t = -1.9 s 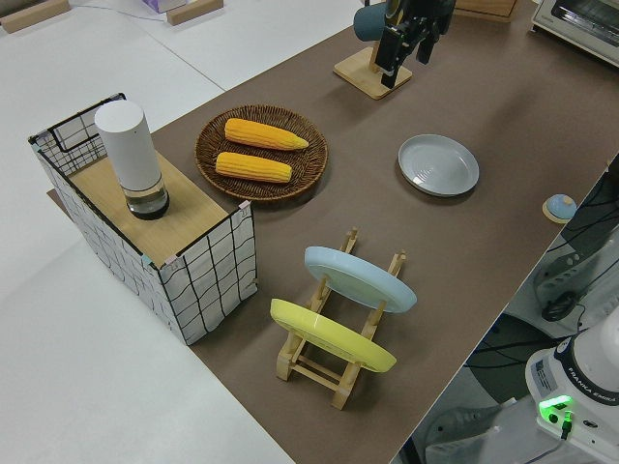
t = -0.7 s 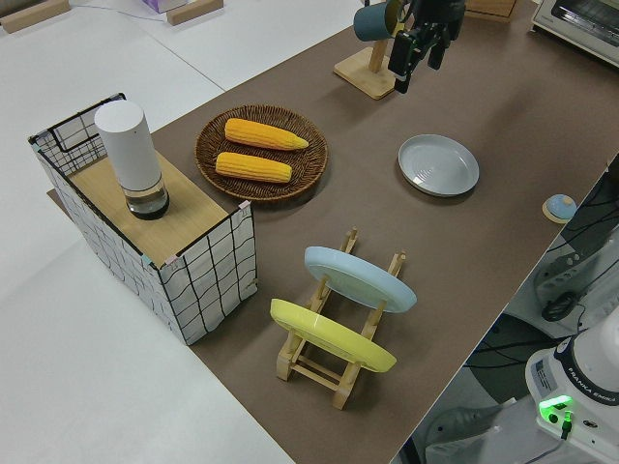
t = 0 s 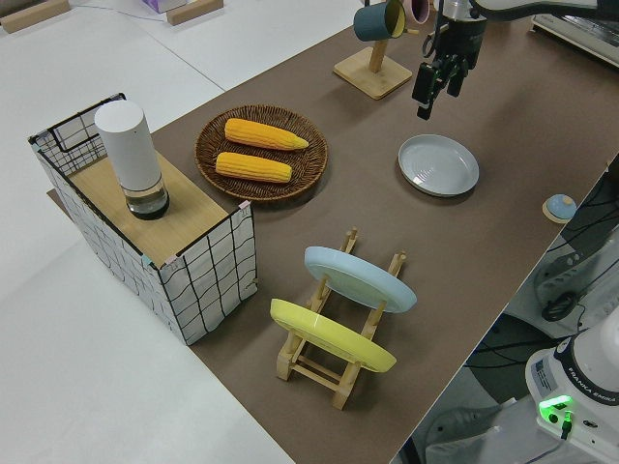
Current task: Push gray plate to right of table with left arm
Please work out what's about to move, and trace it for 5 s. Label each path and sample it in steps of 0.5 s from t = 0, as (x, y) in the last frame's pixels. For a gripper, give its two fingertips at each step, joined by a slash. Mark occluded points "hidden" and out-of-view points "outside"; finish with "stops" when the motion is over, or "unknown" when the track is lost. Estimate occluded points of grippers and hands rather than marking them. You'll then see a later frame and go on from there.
gray plate: (438, 165) (438, 165) (438, 165) (438, 165) (438, 165) (438, 165) (440, 166) (441, 167) (442, 166) (455, 154) (470, 139)
black robot gripper: (424, 117)/(453, 94) (422, 145)/(450, 121) (421, 166)/(448, 143) (419, 185)/(446, 162) (417, 194)/(444, 171) (415, 202)/(442, 177) (419, 197)/(436, 182) (424, 191)/(430, 186) (425, 191)/(429, 187) (439, 177)/(442, 174) (455, 162)/(458, 159)

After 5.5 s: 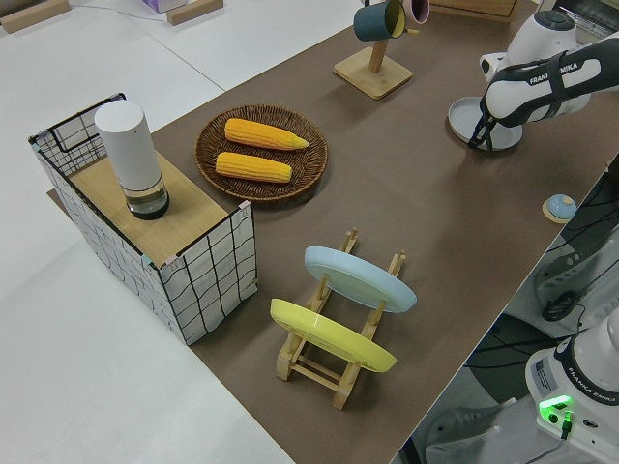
gray plate: (486, 124) (495, 114) (505, 104) (513, 95) (516, 92) (520, 89) stops
black robot gripper: (472, 146)/(475, 143) (484, 136)/(487, 133) (496, 126)/(499, 123) (506, 118)/(510, 114) (508, 116)/(516, 108) (509, 115)/(521, 103) (502, 112)/(516, 96) (493, 108)/(509, 90) (482, 104)/(501, 84) (466, 100)/(485, 80) (449, 97)/(469, 77)

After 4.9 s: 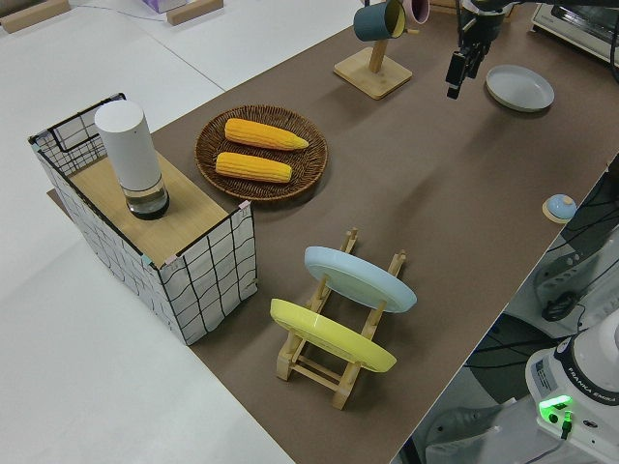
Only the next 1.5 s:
black robot gripper: (453, 97)/(472, 76) (426, 100)/(452, 78) (410, 99)/(440, 77) (395, 98)/(428, 76)

